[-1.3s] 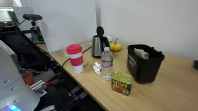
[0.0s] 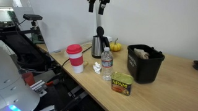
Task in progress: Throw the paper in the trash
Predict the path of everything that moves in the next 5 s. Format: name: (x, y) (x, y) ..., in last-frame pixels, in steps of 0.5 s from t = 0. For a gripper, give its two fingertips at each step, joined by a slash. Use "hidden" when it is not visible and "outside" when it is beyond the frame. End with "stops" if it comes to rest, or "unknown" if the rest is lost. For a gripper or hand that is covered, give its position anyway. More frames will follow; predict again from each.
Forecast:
crumpled white paper: (97, 68) (97, 68) (97, 68) (97, 68) (97, 68) (97, 68) (97, 68) (97, 68) (97, 68) (97, 67) (99, 60)
gripper: (100, 14)/(91, 12) (101, 25)/(93, 22) (103, 37)/(95, 33) (104, 36)/(95, 32) (106, 44)/(98, 41) (105, 59)/(96, 56) (102, 64)/(93, 61) (101, 65)/(91, 61) (100, 65)/(95, 63) (98, 64)/(98, 64) (100, 58)/(100, 58)

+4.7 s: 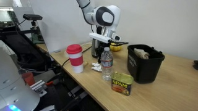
crumpled white paper: (97, 67) (100, 54) (115, 43) (130, 32) (139, 31) (141, 40) (143, 43) (146, 49) (147, 54) (148, 57) (151, 59)
gripper: (99, 63)/(99, 63) (102, 51)/(102, 51) (114, 27)/(113, 26) (134, 16)/(134, 16) (146, 29)/(146, 29) (146, 37)/(146, 37) (146, 37)/(146, 37) (150, 42)/(150, 42) (150, 51)/(150, 51) (149, 53)/(149, 53) (149, 54)/(147, 49)

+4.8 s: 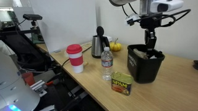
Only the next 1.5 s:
gripper: (148, 54)/(147, 51) (152, 52)/(148, 45) (150, 50)/(144, 42) (153, 49)/(143, 42)

